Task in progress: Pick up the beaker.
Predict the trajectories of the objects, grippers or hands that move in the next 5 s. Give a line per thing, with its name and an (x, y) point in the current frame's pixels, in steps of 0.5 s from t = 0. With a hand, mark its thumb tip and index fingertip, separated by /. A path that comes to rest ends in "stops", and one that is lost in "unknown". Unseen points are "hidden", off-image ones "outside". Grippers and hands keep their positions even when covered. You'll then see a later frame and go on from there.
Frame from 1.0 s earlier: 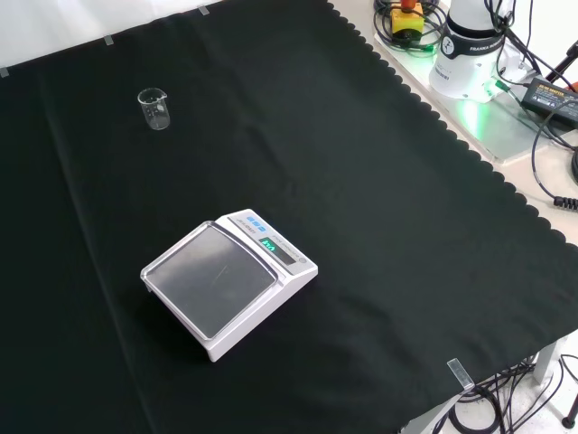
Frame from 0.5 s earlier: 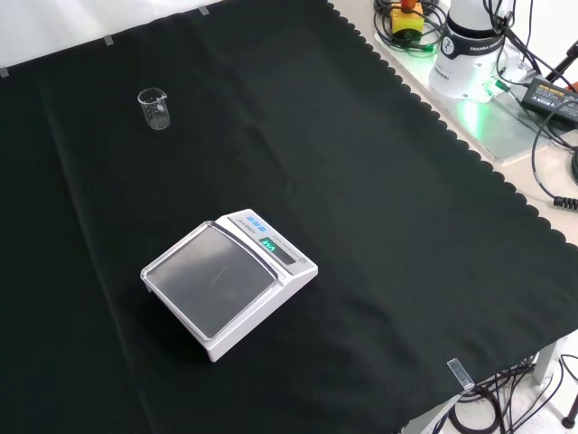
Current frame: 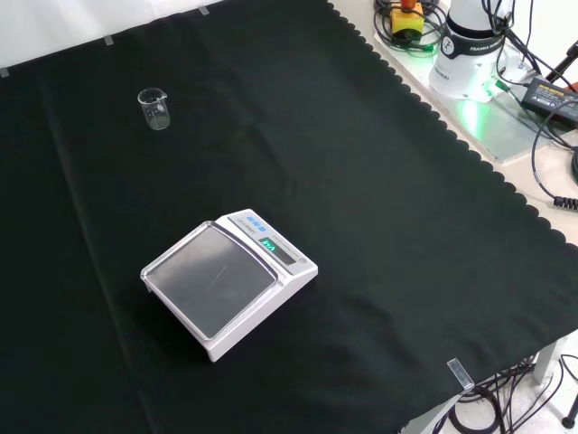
five-fingered robot hand: outside outside outside (179, 41)/(117, 19) (154, 87)/(101, 68) (163, 99)/(115, 82) (165, 106)/(121, 89) (162, 112)/(122, 96) (159, 111)/(122, 95) (156, 110)/(122, 94) (161, 113)/(128, 97)

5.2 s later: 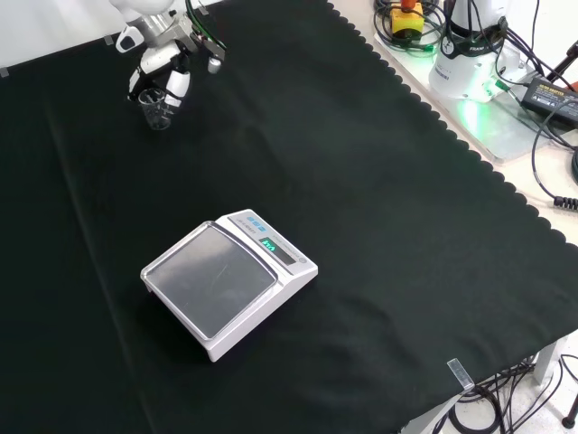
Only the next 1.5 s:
clear glass beaker: (155, 108) (152, 104) (143, 83) (144, 66)
five-fingered robot hand: (165, 115)/(132, 100) (162, 111)/(131, 96) (155, 91)/(122, 73) (156, 73)/(122, 56)

